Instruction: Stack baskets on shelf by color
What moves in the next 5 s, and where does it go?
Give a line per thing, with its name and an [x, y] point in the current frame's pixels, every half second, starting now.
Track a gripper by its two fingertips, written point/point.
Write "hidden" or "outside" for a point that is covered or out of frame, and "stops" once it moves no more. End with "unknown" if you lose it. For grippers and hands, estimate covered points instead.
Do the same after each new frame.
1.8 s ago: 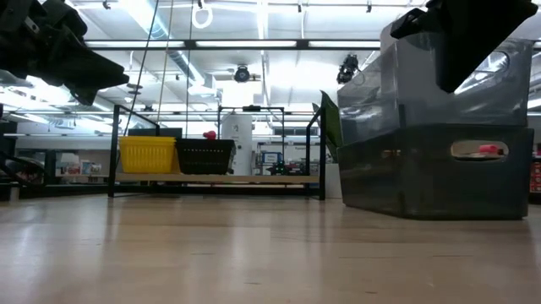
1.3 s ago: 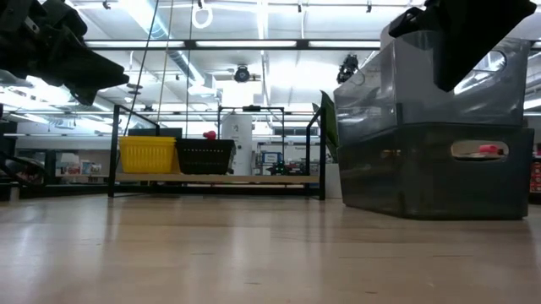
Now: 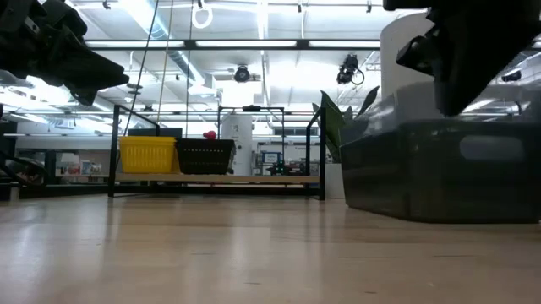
dark gray plastic basket: [447, 171] [447, 171] [447, 171] [447, 171] [447, 171] [447, 171] [447, 171] [447, 171] [452, 171] [460, 171] [461, 171]
translucent gray plastic basket: [448, 144] [448, 153] [448, 153] [448, 153] [448, 153] [448, 153] [448, 153] [448, 153] [452, 152] [460, 151] [461, 151]
translucent gray plastic basket: hidden hidden hidden hidden hidden hidden [511, 31] [472, 57] [461, 82] [464, 101] [460, 93]
robot's right gripper: [451, 115]/[444, 117] [500, 61]/[486, 73] outside outside outside outside [474, 39]/[474, 39] [407, 77]/[407, 77] [385, 88]/[385, 88] [383, 111]/[382, 112] [373, 82]/[373, 82]

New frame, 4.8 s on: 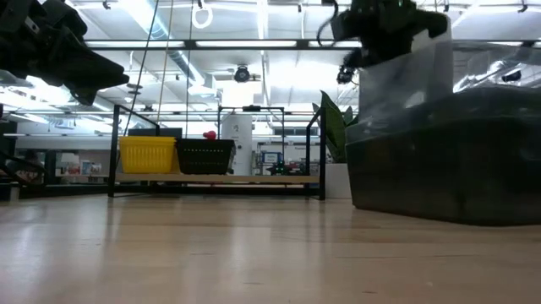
dark gray plastic basket: [461, 171] [461, 171] [461, 172] [462, 172] [462, 172] [462, 172] [462, 172] [462, 172] [465, 172] [473, 166] [462, 147]
translucent gray plastic basket: [461, 151] [461, 151] [461, 150] [462, 150] [462, 150] [462, 150] [462, 150] [462, 150] [465, 150] [473, 145] [462, 127]
translucent gray plastic basket: [463, 103] [455, 78] [461, 100] [462, 120] [462, 126] [462, 126] [462, 127] [462, 126] [465, 126] [473, 126] [462, 111]
robot's right gripper: [382, 101]/[381, 101] [370, 77]/[370, 77] [370, 106]/[369, 106] [370, 124]/[361, 126] [389, 85]/[380, 92] [510, 21]/[483, 44] [535, 62]/[500, 75] outside/[525, 103] outside/[516, 170] [528, 172]/[524, 172] [502, 139]/[499, 140]

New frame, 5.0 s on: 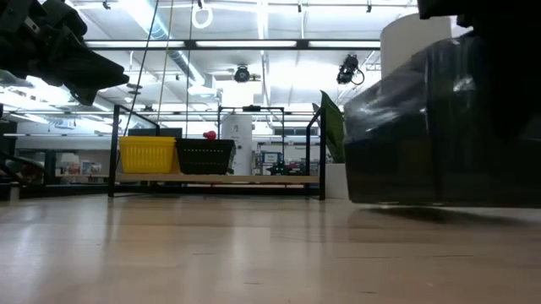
dark gray plastic basket: [462, 147] [396, 120] [328, 107] [288, 115] [287, 129] [282, 137] [282, 140] [280, 145] [277, 150] stops
translucent gray plastic basket: [462, 127] [399, 104] [331, 93] [290, 104] [288, 119] [283, 128] [283, 133] [280, 137] [277, 142] stops
translucent gray plastic basket: [462, 111] [401, 87] [334, 79] [291, 92] [289, 107] [284, 119] [285, 124] [281, 129] [277, 133] stops
robot's right gripper: [502, 139]/[499, 140] [420, 101]/[418, 101] [326, 96]/[325, 96] [280, 107]/[280, 107] [284, 121]/[283, 121] [278, 128]/[277, 128] [275, 133]/[275, 133] [272, 133]/[272, 133] [265, 131]/[267, 131] stops

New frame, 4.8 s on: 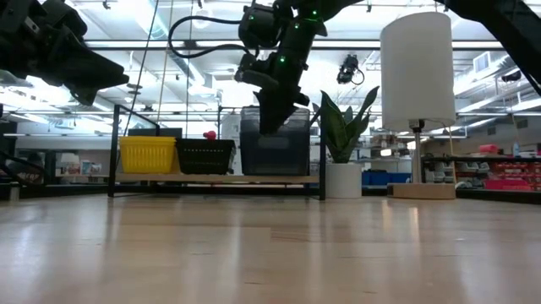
robot's right gripper: [262, 130]/[269, 132] [261, 129]/[267, 130] [260, 104]/[270, 108] [275, 35]/[285, 45] [308, 6]/[316, 20] [344, 15]/[346, 31] [370, 30]/[369, 44] [394, 42]/[389, 54] [418, 38]/[408, 50] [428, 46]/[417, 58] [432, 46]/[420, 57]

